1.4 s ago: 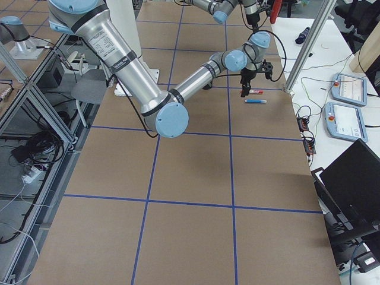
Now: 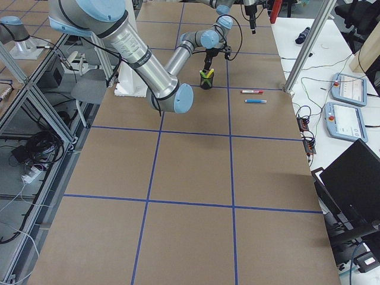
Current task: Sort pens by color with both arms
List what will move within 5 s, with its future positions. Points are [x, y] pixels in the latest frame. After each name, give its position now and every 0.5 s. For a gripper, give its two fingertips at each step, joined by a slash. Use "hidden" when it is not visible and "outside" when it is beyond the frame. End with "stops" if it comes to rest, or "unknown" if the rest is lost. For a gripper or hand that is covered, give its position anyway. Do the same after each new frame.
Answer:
green highlighter pen: [205, 78] [205, 78] [205, 78] [206, 78] [207, 77] [207, 77] [214, 67] [219, 58] [231, 59] [247, 63] [252, 69]
robot's right gripper: [205, 63]/[204, 72] [204, 66]/[203, 74] [201, 69]/[201, 74] [201, 71]/[200, 75] [200, 72]/[200, 74] [202, 69]/[202, 71] [201, 58]/[201, 60] [206, 50]/[206, 52] [222, 52]/[222, 54] [238, 59]/[238, 61] [246, 68]/[246, 69]

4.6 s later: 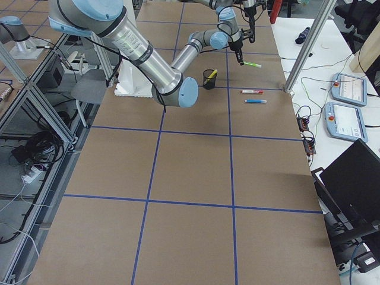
green highlighter pen: [252, 64] [252, 71] [253, 78] [252, 83] [251, 86] stops
robot's left gripper: [253, 30]/[253, 36] [253, 30]/[253, 36] [253, 31]/[252, 37] [252, 32]/[252, 38] [253, 33]/[252, 38] [252, 34]/[253, 39] [242, 40]/[243, 46] [225, 50]/[227, 58] [220, 61]/[223, 69] [216, 65]/[218, 73] [216, 68]/[217, 72]
robot's right gripper: [241, 62]/[241, 64] [247, 70]/[247, 72] [245, 80]/[245, 81] [244, 84]/[244, 85] [243, 82]/[244, 85] [249, 71]/[251, 80] [258, 72]/[261, 83] [254, 83]/[256, 95] [249, 85]/[250, 97] stops

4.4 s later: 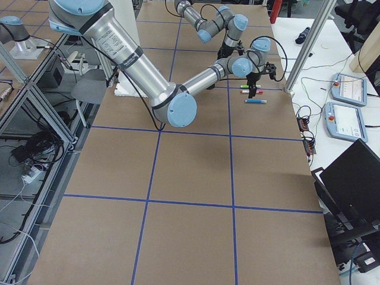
yellow highlighter pen: hidden hidden hidden hidden hidden hidden [208, 61] [218, 56] [236, 48] [254, 39] hidden
robot's left gripper: [217, 64]/[219, 72] [216, 67]/[217, 72] [215, 68]/[216, 73] [214, 69]/[215, 73] [214, 70]/[215, 73] [214, 71]/[215, 72] [211, 61]/[212, 62] [219, 42]/[220, 44] [236, 33]/[237, 34] [255, 31]/[255, 32] [257, 42]/[258, 43]

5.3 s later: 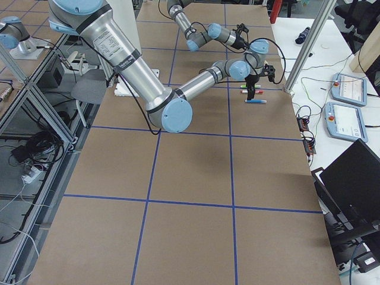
robot's left gripper: [257, 54]/[258, 55] [257, 62]/[258, 63] [258, 65]/[259, 66] [257, 67]/[258, 68] [256, 68]/[257, 69] [254, 69]/[257, 70] [254, 66]/[259, 70] [259, 55]/[262, 60] [256, 35]/[257, 42] [252, 9]/[250, 16] outside/[241, 6]
robot's right gripper: [247, 88]/[249, 100] [246, 88]/[248, 101] [246, 89]/[247, 101] [246, 89]/[247, 101] [246, 90]/[247, 103] [246, 91]/[247, 103] [246, 91]/[248, 103] [252, 88]/[253, 101] [257, 96]/[256, 110] [260, 118]/[262, 133] [256, 137]/[258, 153]

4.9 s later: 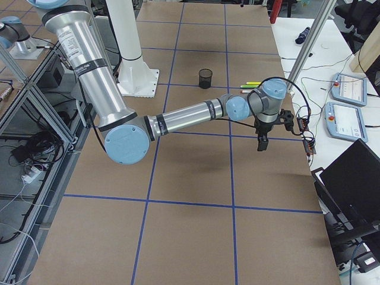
robot's left gripper: outside/[242, 7] outside outside outside outside stops
robot's right gripper: [258, 134]/[260, 150] [250, 152]/[253, 169] [241, 166]/[243, 185] [227, 184]/[229, 204] [215, 195]/[215, 216] [215, 181]/[213, 202] [211, 176]/[209, 197] [208, 178]/[205, 199] stops

